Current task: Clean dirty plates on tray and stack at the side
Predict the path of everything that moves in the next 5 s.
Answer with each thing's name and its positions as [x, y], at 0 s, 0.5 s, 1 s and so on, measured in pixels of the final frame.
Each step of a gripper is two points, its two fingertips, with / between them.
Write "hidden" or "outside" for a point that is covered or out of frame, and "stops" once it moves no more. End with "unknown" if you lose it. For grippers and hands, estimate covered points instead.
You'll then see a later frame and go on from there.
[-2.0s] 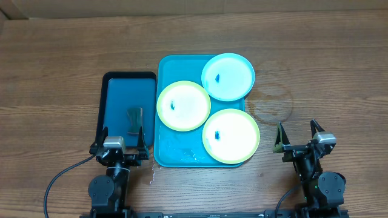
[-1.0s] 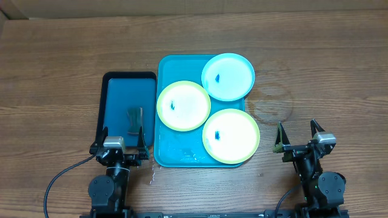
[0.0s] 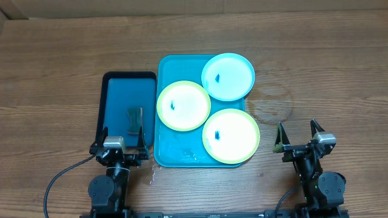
robot's right gripper: [279, 124]/[311, 121] [279, 124]/[311, 121] [279, 124]/[311, 121] [279, 124]/[311, 121] [279, 124]/[311, 121] [279, 124]/[311, 121] [279, 124]/[311, 121] [279, 124]/[311, 121] [282, 122]/[314, 121] [273, 126]/[303, 120] [281, 123]/[313, 116]

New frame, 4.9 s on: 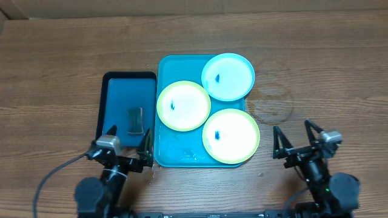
robot's left gripper: [115, 125]/[147, 129] [107, 110]/[142, 110] [122, 112]/[139, 110] [124, 113]/[136, 110] [117, 111]/[135, 107] stops
robot's right gripper: [277, 126]/[307, 120] [278, 101]/[311, 98] [244, 91]/[261, 93] [234, 94]/[242, 97] [208, 99]/[221, 100] [205, 103]/[213, 103] [210, 105]/[212, 105] [211, 105]/[211, 105] [211, 105]/[211, 105] [211, 109]/[214, 109] [210, 106]/[216, 106]

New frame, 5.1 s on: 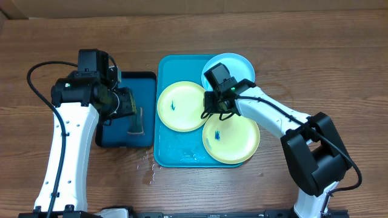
dark green sponge: [135, 121] [135, 121] [135, 121] [135, 121] [135, 121] [135, 121] [135, 121] [135, 121] [135, 121] [135, 122] [126, 104]
robot's left gripper: [116, 111]/[133, 107] [116, 111]/[133, 107] [116, 111]/[133, 107] [116, 111]/[133, 107] [114, 110]/[131, 106] [122, 108]/[132, 105] [126, 115]/[136, 112] [128, 118]/[137, 116] [129, 118]/[139, 116] [136, 122]/[136, 122] [125, 104]/[126, 104]

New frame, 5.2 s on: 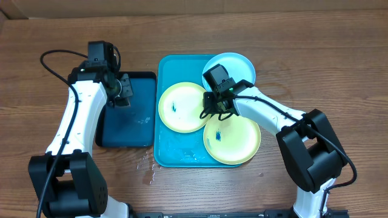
dark green sponge: [122, 96] [127, 98] [135, 103] [133, 104] [133, 104] [136, 101] [140, 98] [153, 100] [165, 101] [169, 109] [175, 107]
robot's left gripper: [120, 93]/[121, 93] [129, 92]/[130, 92] [136, 101]/[136, 101] [134, 102]/[134, 101] [134, 102]/[134, 102] [133, 102]/[133, 102] [143, 96]/[143, 96] [169, 96]/[169, 96] [169, 97]/[169, 97] [171, 107]/[171, 107] [174, 110]/[174, 110]

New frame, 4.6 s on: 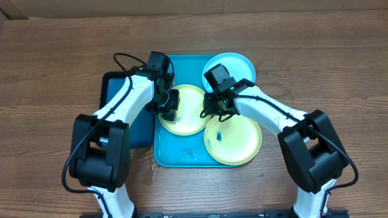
dark green sponge: [169, 111] [176, 105] [180, 102] [174, 107] [176, 108] [190, 114] [182, 104] [181, 108] [190, 110] [188, 107] [184, 107]
robot's left gripper: [170, 109]/[171, 109] [178, 111]/[178, 111] [178, 100]/[179, 100] [175, 105]/[175, 105] [177, 107]/[177, 107] [192, 113]/[192, 113] [183, 94]/[183, 94] [183, 111]/[183, 111] [195, 115]/[196, 115] [190, 98]/[190, 98] [182, 111]/[182, 111]

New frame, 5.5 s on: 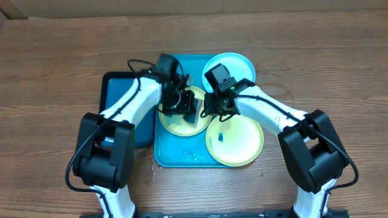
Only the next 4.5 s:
yellow plate: [186, 110] [186, 110] [186, 110] [186, 110] [186, 110] [186, 110] [185, 109] [184, 105] [175, 92] [146, 84]
dark green sponge: [192, 112] [194, 114] [195, 116] [168, 114] [134, 111] [134, 122] stops
robot's left gripper: [193, 109]/[193, 109] [182, 110]/[182, 110] [195, 115]/[195, 115] [172, 94]/[172, 94] [136, 109]/[136, 109] [127, 118]/[142, 115] [94, 82]/[125, 68] [84, 92]/[117, 78] [79, 93]/[113, 78] [79, 94]/[112, 79]
robot's right gripper: [213, 109]/[213, 109] [213, 109]/[213, 109] [213, 109]/[214, 109] [213, 108]/[213, 108] [213, 108]/[213, 108] [211, 108]/[216, 108] [210, 107]/[215, 107] [213, 107]/[213, 107] [207, 86]/[207, 86] [176, 81]/[176, 81]

